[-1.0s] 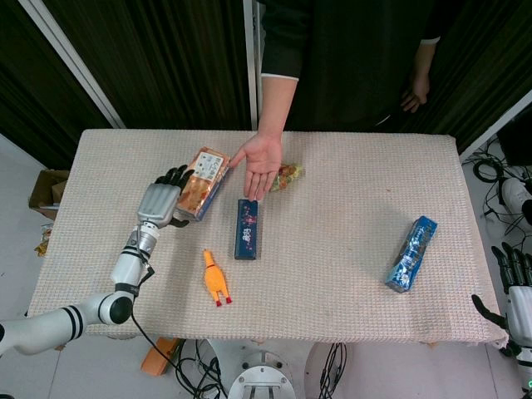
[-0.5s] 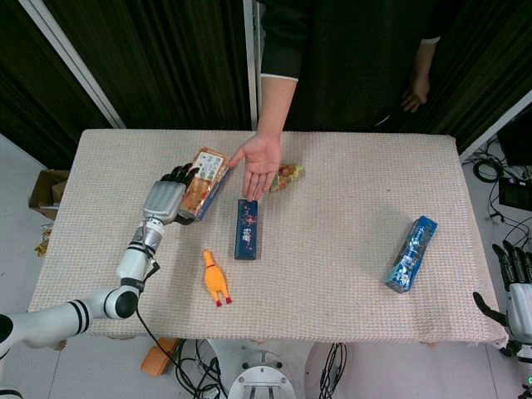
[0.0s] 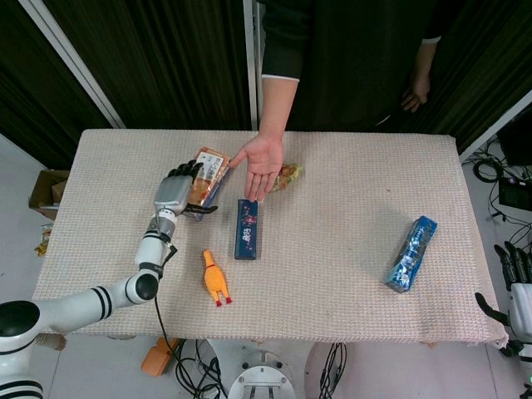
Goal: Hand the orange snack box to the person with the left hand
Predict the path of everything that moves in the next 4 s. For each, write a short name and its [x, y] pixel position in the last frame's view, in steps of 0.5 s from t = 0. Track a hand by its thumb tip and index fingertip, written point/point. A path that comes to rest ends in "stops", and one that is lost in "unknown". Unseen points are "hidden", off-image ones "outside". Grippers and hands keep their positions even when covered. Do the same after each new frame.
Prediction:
orange snack box: [202, 184] [203, 184] [204, 184] [178, 165] [177, 134] [222, 147] [250, 169] stops
left robot hand: [217, 208]/[203, 163] [211, 205]/[192, 164] [200, 208]/[185, 164] [166, 193]/[156, 149] [167, 169]/[147, 125] [207, 178]/[198, 132] [231, 192]/[239, 147] [219, 186]/[219, 128] [136, 229]/[130, 170]
human hand on the left: [230, 165]/[247, 197] [230, 165]/[247, 196] [230, 165]/[246, 196] [231, 166]/[248, 197] [224, 164]/[240, 196] [220, 162]/[234, 197] [219, 164]/[234, 199] [216, 161]/[230, 195] [222, 163]/[237, 198]

